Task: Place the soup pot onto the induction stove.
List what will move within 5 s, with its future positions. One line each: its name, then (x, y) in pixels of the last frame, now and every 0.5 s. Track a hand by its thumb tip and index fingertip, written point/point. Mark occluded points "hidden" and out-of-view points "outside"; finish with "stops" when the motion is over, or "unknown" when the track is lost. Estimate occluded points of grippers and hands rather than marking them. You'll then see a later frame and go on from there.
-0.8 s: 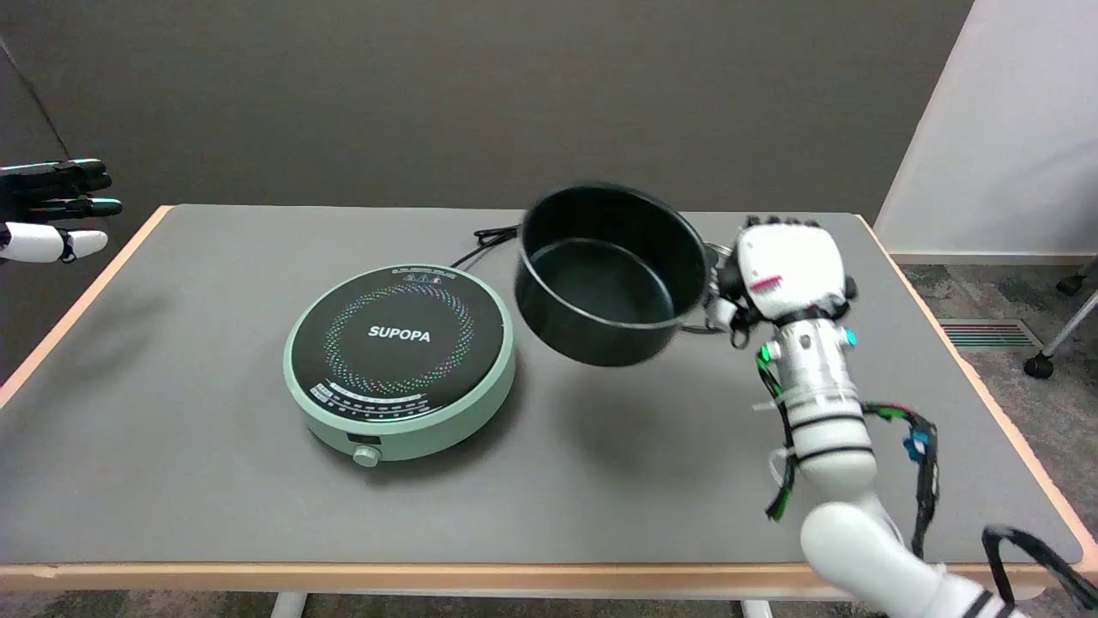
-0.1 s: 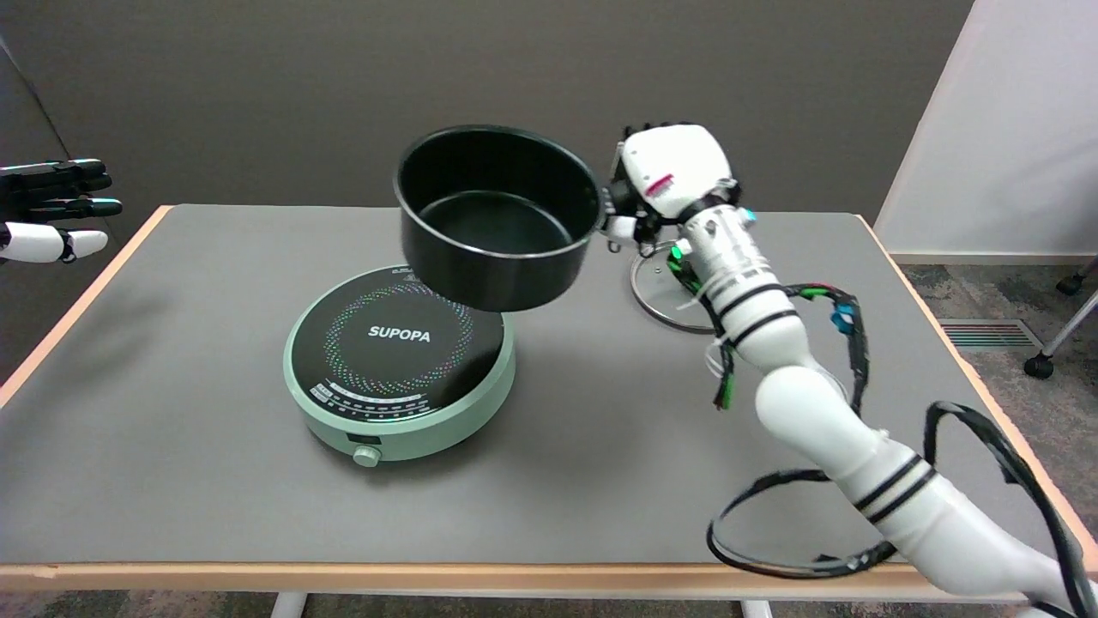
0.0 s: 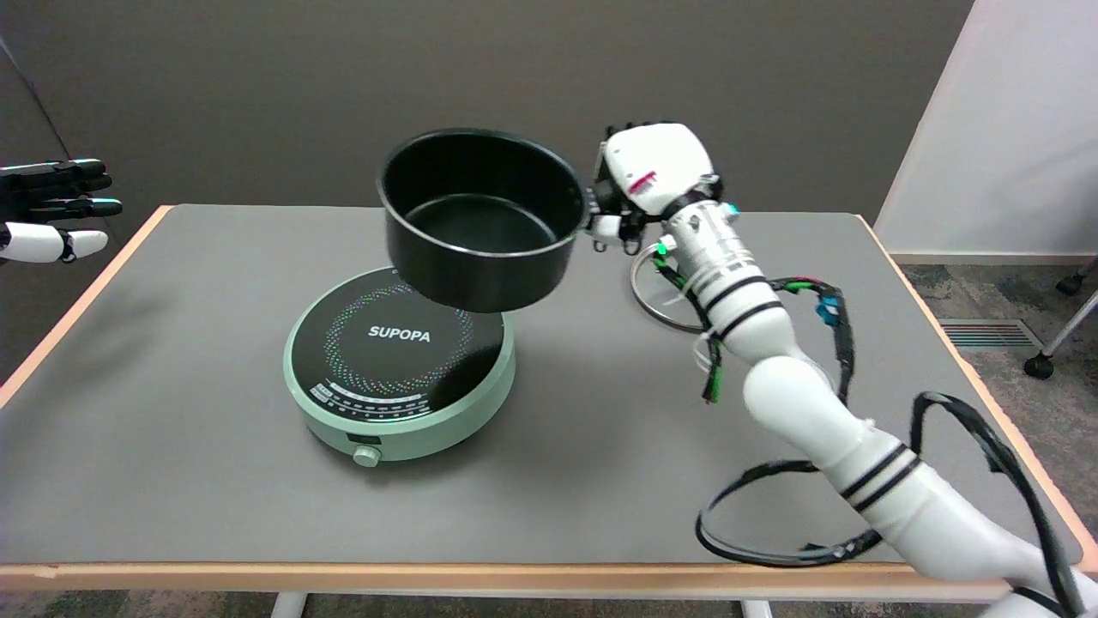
black soup pot: (491, 218) (417, 240) (360, 271) (369, 285) (377, 297) (382, 303) (383, 304) (384, 304) (386, 304) (391, 306) (401, 311)
right robot hand: (597, 220)/(606, 194) (523, 235)/(530, 211) (475, 261)/(482, 239) (480, 275)/(484, 253) (483, 286)/(487, 264) (486, 291)/(489, 269) (487, 294)/(489, 271) (487, 294)/(489, 271) (487, 294)/(489, 271) (491, 300)/(492, 271) (506, 316)/(508, 275)

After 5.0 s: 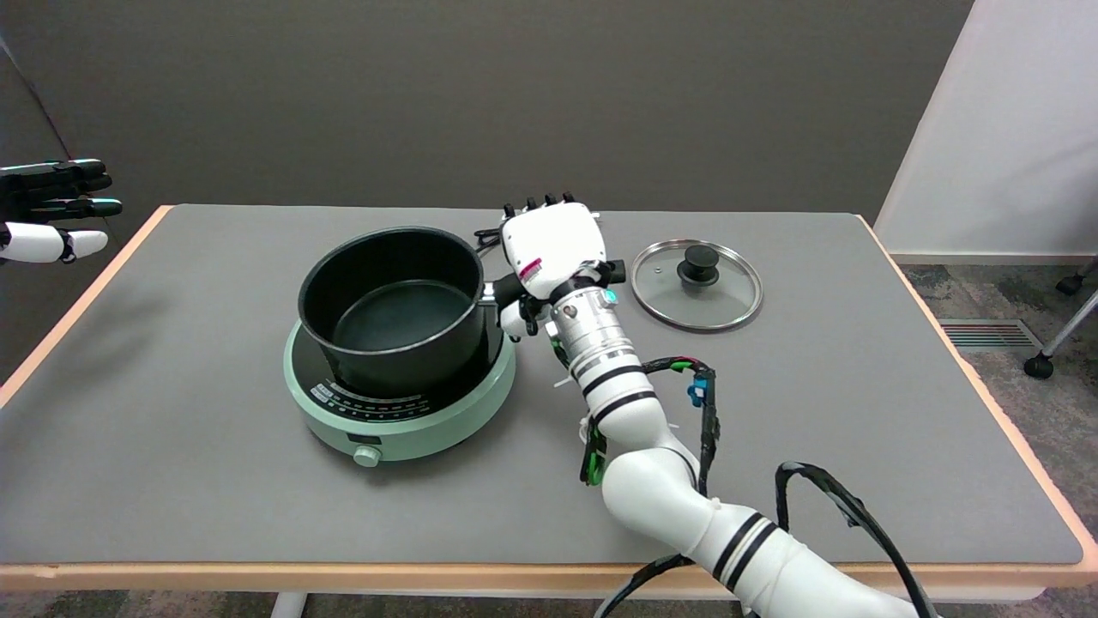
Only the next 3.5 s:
right robot hand: (506, 316)/(508, 275) (510, 327)/(499, 257) (507, 332)/(488, 245) (494, 330)/(475, 240) (488, 328)/(465, 223) (492, 339)/(459, 187) (501, 346)/(468, 168) (523, 350)/(500, 147)

